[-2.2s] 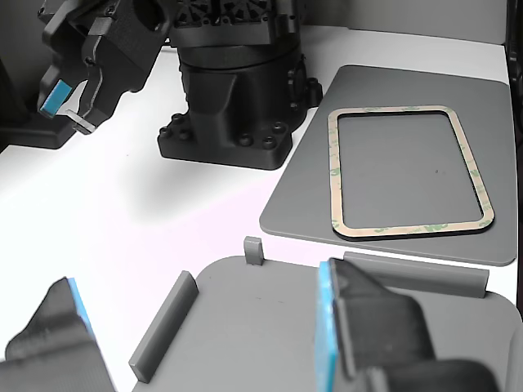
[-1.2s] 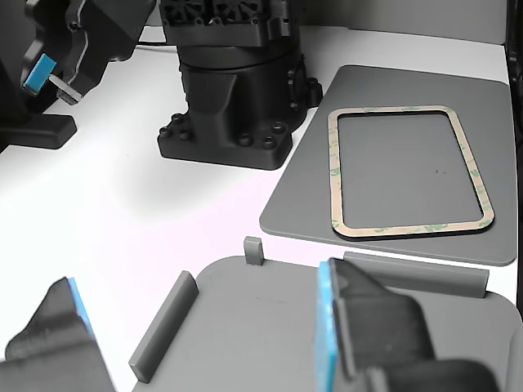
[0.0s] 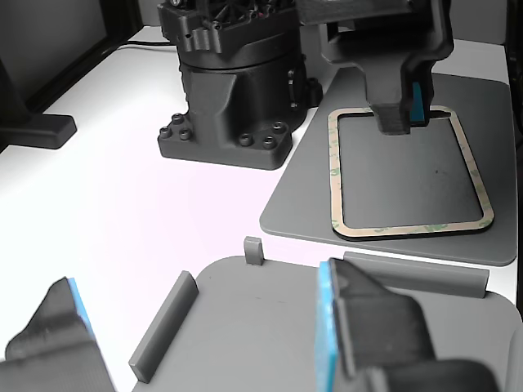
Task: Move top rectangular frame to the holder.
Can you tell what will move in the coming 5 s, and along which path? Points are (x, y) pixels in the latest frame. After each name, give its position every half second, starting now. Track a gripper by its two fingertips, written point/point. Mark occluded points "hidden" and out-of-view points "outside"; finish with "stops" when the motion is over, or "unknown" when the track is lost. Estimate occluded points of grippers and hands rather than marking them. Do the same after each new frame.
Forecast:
rectangular frame with adhesive backing: (404, 170) (404, 170) (404, 170) (404, 170) (404, 170) (405, 167) (406, 159) (408, 154) (411, 155) (414, 156) (392, 201)
left gripper: (395, 133)/(418, 125) (424, 173)/(432, 157) (453, 213)/(446, 190) (461, 233)/(450, 209) (455, 238)/(447, 220) (450, 238)/(445, 224) (448, 232)/(444, 219) (430, 220)/(430, 210) (352, 188)/(363, 184) (273, 157)/(296, 159) (219, 191)/(244, 196)

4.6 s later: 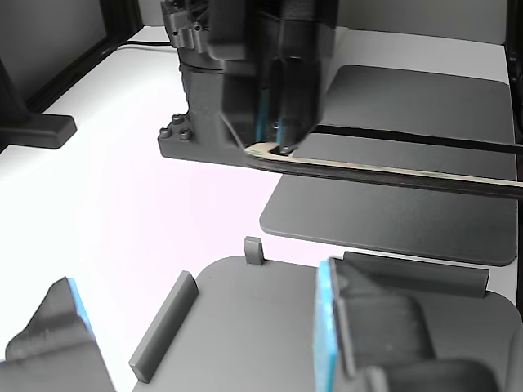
rectangular frame with adhesive backing: (415, 156) (386, 213) (357, 269) (328, 326) (333, 334) (336, 341) (337, 347) (339, 351) (341, 354) (340, 357) (337, 359)
left gripper: (257, 150)/(283, 154) (210, 201)/(234, 206) (163, 252)/(185, 259) (115, 302)/(136, 311) (124, 315)/(146, 325) (131, 326)/(154, 337) (136, 333)/(158, 344) (139, 338)/(160, 348) (141, 341)/(162, 351) (126, 335)/(167, 353) (102, 321)/(171, 353)

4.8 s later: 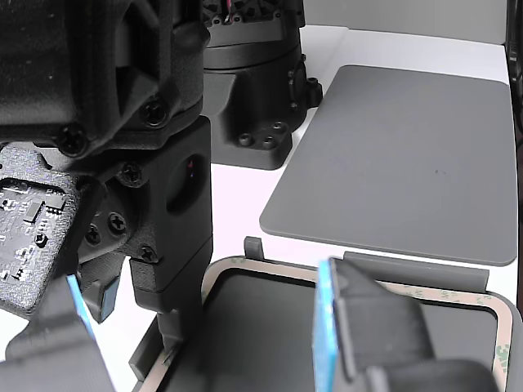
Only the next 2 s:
left gripper: (102, 321)/(171, 353) outside outside outside (49, 119)/(90, 133)

